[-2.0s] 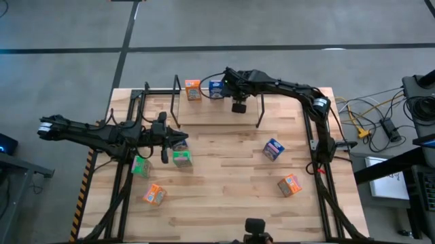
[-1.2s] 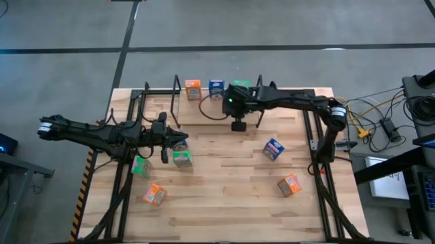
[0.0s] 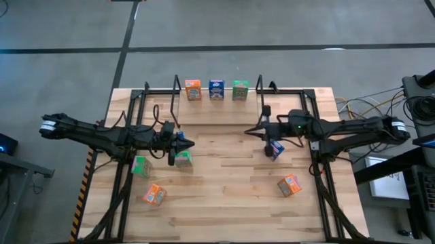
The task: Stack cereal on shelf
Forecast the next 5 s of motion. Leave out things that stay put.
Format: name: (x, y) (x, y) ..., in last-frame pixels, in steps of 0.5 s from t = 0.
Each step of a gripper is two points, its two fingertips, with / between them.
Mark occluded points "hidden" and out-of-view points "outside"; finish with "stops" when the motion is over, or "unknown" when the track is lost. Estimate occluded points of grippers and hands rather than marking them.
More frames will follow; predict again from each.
blue cereal box: (180, 144) (180, 144) (180, 144) (180, 144) (180, 143) (180, 141) (179, 141) (179, 141) (183, 139) (200, 128) (214, 118)
robot's left gripper: (194, 144)/(194, 144) (197, 143)/(197, 143) (183, 142)/(185, 147) (175, 132)/(178, 141) (174, 132)/(178, 141) (174, 133)/(177, 142) (173, 136)/(177, 145) (175, 135)/(178, 144) (176, 137)/(178, 142) (190, 127)/(191, 134) (212, 111)/(213, 118)
robot's right gripper: (244, 133)/(244, 133) (248, 135)/(248, 135) (248, 135)/(248, 135) (248, 135)/(248, 135) (248, 135)/(248, 135) (248, 135)/(248, 135) (248, 135)/(248, 135) (248, 136)/(248, 136) (248, 137)/(248, 137) (253, 139)/(253, 139) (257, 140)/(257, 140)

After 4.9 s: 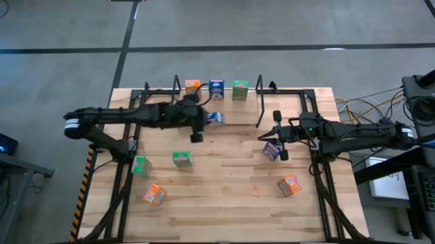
blue cereal box: (214, 119) (214, 114) (214, 110) (213, 106) (212, 106) (213, 107) (214, 107) (216, 106) stops
robot's left gripper: (209, 114)/(210, 121) (216, 105)/(216, 111) (215, 103)/(216, 110) (214, 101)/(215, 110) (206, 106)/(207, 115) (201, 110)/(203, 116) (205, 108)/(205, 108) (207, 104)/(207, 104) (206, 102)/(206, 102) (215, 114)/(215, 114) (211, 106)/(211, 106)
robot's right gripper: (257, 139)/(257, 139) (257, 140)/(257, 140) (257, 139)/(257, 139) (257, 139)/(257, 139) (256, 134)/(256, 134) (256, 131)/(256, 131) stops

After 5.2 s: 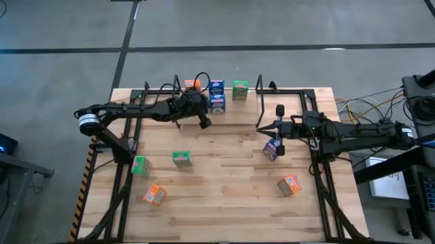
blue cereal box: (273, 149) (273, 149) (273, 149) (273, 149) (273, 149) (273, 149) (273, 149) (273, 149) (273, 149) (273, 149) (261, 145)
robot's left gripper: (211, 106)/(211, 106) (210, 113)/(210, 113) (200, 135)/(200, 135) (187, 148)/(187, 148) (184, 140)/(184, 140) (188, 139)/(188, 139) (189, 139)/(189, 139) stops
robot's right gripper: (256, 131)/(256, 131) (256, 131)/(256, 131) (256, 130)/(256, 130) (252, 133)/(252, 133) (250, 134)/(250, 134) (262, 139)/(262, 139) (272, 143)/(276, 139) (272, 151)/(279, 142) (271, 150)/(277, 142) (270, 150)/(275, 144) (268, 148)/(272, 144)

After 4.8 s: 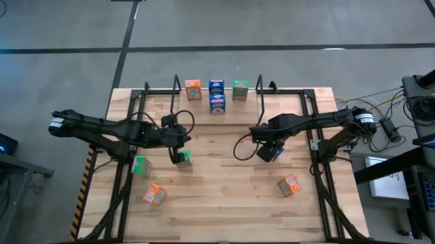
blue cereal box: (273, 149) (243, 140) (226, 123) (224, 116) (223, 115) (224, 115) (226, 115) (227, 115) (225, 115) (221, 114) (217, 113)
robot's left gripper: (190, 139)/(190, 139) (194, 138)/(194, 138) (198, 137)/(198, 137) (203, 139)/(203, 139) (203, 139)/(203, 139) (203, 137)/(203, 137) (204, 137)/(204, 137) (207, 141)/(207, 141) (207, 144)/(207, 144) (203, 132)/(203, 132) (199, 117)/(199, 117)
robot's right gripper: (270, 149)/(274, 145) (250, 143)/(252, 138) (232, 124)/(232, 118) (229, 119)/(229, 113) (226, 117)/(226, 111) (226, 117)/(226, 109) (227, 114)/(226, 105) (240, 116)/(240, 116) (235, 115)/(235, 115) (228, 113)/(228, 112) (226, 111)/(226, 111)

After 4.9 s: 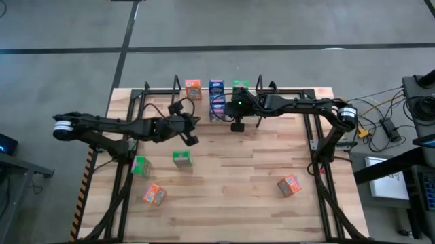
robot's left gripper: (200, 118)/(200, 118) (200, 118)/(200, 118) (202, 124)/(202, 124) (202, 137)/(202, 137) (198, 148)/(198, 148) (197, 153)/(198, 156) (187, 152)/(190, 163) (180, 152)/(182, 164) (180, 148)/(182, 161) (178, 150)/(180, 162) (179, 152)/(180, 161)
robot's right gripper: (226, 111)/(226, 111) (230, 108)/(230, 107) (236, 111)/(236, 111) (241, 124)/(241, 124) (247, 126)/(247, 126) (256, 125)/(256, 125) stops

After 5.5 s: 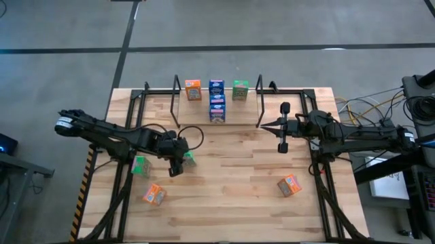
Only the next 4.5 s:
green cereal box: (186, 159) (215, 146) (232, 117) (238, 105) (240, 100) (241, 105) (238, 113) (229, 147) (226, 155) (226, 155)
robot's left gripper: (183, 155)/(184, 160) (205, 143)/(206, 149) (219, 116)/(221, 122) (228, 101)/(231, 107) (232, 98)/(235, 104) (236, 105)/(238, 111) (237, 106)/(240, 114) (237, 105)/(240, 113) (230, 134)/(232, 143) (219, 150)/(221, 160)
robot's right gripper: (260, 127)/(260, 126) (263, 127)/(263, 126) (264, 130)/(264, 129) (265, 132)/(265, 131) (265, 132)/(265, 132) (265, 132)/(265, 132) (265, 132)/(265, 132) (265, 132)/(265, 132) (262, 126)/(262, 126) (245, 131)/(245, 131)

